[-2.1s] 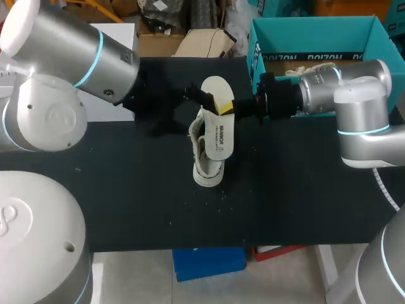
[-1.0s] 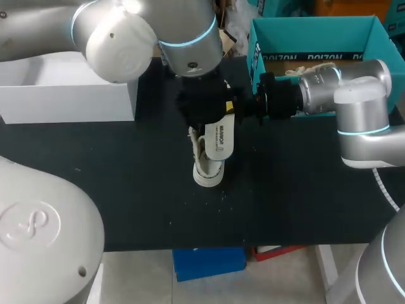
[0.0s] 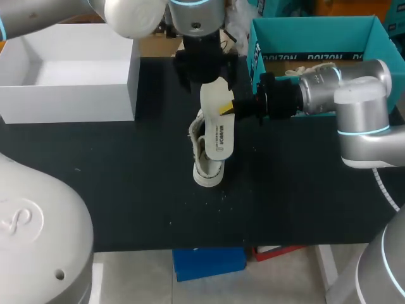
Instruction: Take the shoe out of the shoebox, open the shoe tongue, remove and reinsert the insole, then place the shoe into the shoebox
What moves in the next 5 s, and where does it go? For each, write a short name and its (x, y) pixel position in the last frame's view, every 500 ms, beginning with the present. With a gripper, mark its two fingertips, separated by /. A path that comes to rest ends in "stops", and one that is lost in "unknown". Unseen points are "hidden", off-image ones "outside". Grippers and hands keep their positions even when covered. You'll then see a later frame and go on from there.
robot's left gripper: (230, 89)/(195, 91) (228, 75)/(195, 76) (231, 72)/(199, 74) (234, 89)/(200, 91) (234, 103)/(198, 104) (241, 109)/(203, 112) (228, 106)/(194, 116) (220, 109)/(190, 122) (211, 112)/(189, 128) (202, 119)/(188, 135) (197, 115)/(188, 131)

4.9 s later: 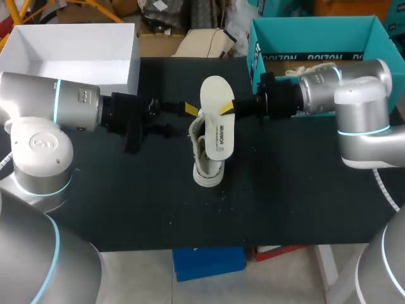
white insole: (218, 118) (218, 118) (218, 118) (218, 119) (219, 119) (219, 120) (214, 135) (206, 155) (197, 173) (189, 191) (188, 194)
robot's left gripper: (197, 115)/(187, 131) (202, 120)/(196, 135) (216, 120)/(214, 127) (221, 121)/(220, 127) (222, 122)/(222, 123) (223, 122)/(223, 123) (218, 136)/(218, 138) (207, 171)/(206, 172) (196, 187)/(196, 189) (192, 193)/(191, 195) (191, 199)/(190, 201)
robot's right gripper: (218, 113)/(219, 114) (218, 113)/(219, 114) (219, 113)/(219, 114) (219, 113)/(219, 114) (219, 113)/(219, 114) (221, 106)/(223, 114) (242, 104)/(249, 123) (273, 114)/(286, 123) (289, 118)/(303, 127) (292, 138)/(311, 133) (294, 151)/(317, 140)

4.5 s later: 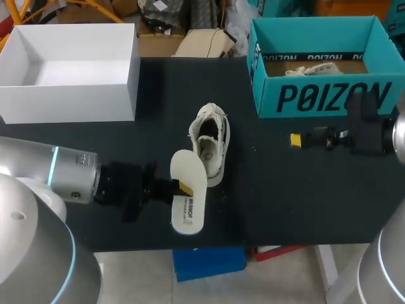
white insole: (189, 191) (188, 194) (188, 197) (187, 198) (187, 198) (187, 198) (186, 196) (184, 193) (174, 190) (163, 191) (153, 194)
robot's left gripper: (192, 193)/(191, 195) (191, 199)/(190, 201) (191, 201)/(190, 202) (191, 201)/(190, 202) (190, 201)/(189, 202) (190, 201)/(189, 202) (193, 204)/(192, 205) (188, 199)/(187, 201) (180, 190)/(179, 192) (160, 194)/(160, 196) (155, 196)/(155, 198)
robot's right gripper: (292, 138)/(311, 133) (294, 151)/(317, 140) (296, 157)/(320, 146) (296, 157)/(320, 146) (296, 157)/(320, 146) (296, 157)/(320, 146) (296, 157)/(320, 146) (296, 157)/(320, 146) (294, 161)/(317, 142) (268, 160)/(288, 135) (256, 158)/(274, 133)

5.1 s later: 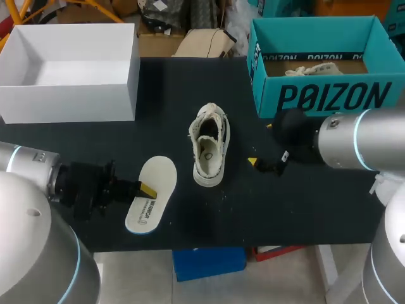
robot's right gripper: (251, 160)/(267, 132) (223, 159)/(235, 129) (208, 159)/(219, 129) (203, 153)/(209, 135) (207, 148)/(213, 133) (210, 147)/(215, 134) (208, 144)/(211, 134) (210, 141)/(211, 139) (207, 133)/(207, 133) (204, 118)/(204, 118) (201, 105)/(201, 105)

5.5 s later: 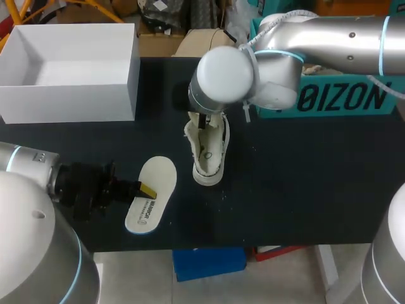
white insole: (151, 195) (151, 195) (151, 195) (151, 195) (151, 195) (151, 195) (152, 197) (158, 184) (173, 170) (190, 168) (198, 167)
robot's left gripper: (155, 196)/(155, 198) (155, 196)/(155, 198) (155, 196)/(155, 198) (155, 196)/(155, 198) (155, 196)/(155, 198) (155, 196)/(155, 198) (155, 196)/(155, 198) (160, 190)/(159, 191) (175, 173)/(174, 175) (193, 173)/(192, 174) (201, 170)/(200, 172)
robot's right gripper: (198, 107)/(198, 107) (196, 113)/(196, 113) (196, 115)/(197, 109) (191, 120)/(200, 93) (211, 128)/(224, 100) (236, 146)/(254, 119) (263, 160)/(284, 132) (272, 161)/(294, 131) stops

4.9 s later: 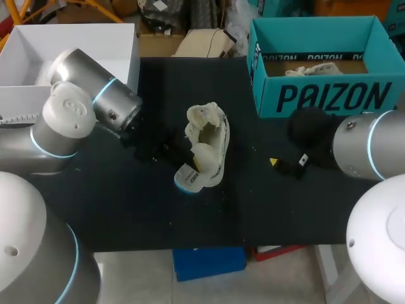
white insole: (197, 168) (203, 162) (207, 154) (208, 152) (208, 152) (208, 152) (208, 149) (210, 144) (211, 140) stops
robot's left gripper: (200, 171)/(199, 172) (206, 166)/(205, 167) (210, 157)/(209, 158) (215, 151)/(207, 160) (208, 158)/(199, 166) (203, 166)/(199, 171) (201, 165)/(200, 166) (203, 156)/(202, 157) (206, 150)/(205, 151) (214, 147)/(203, 157) (211, 147)/(195, 159)

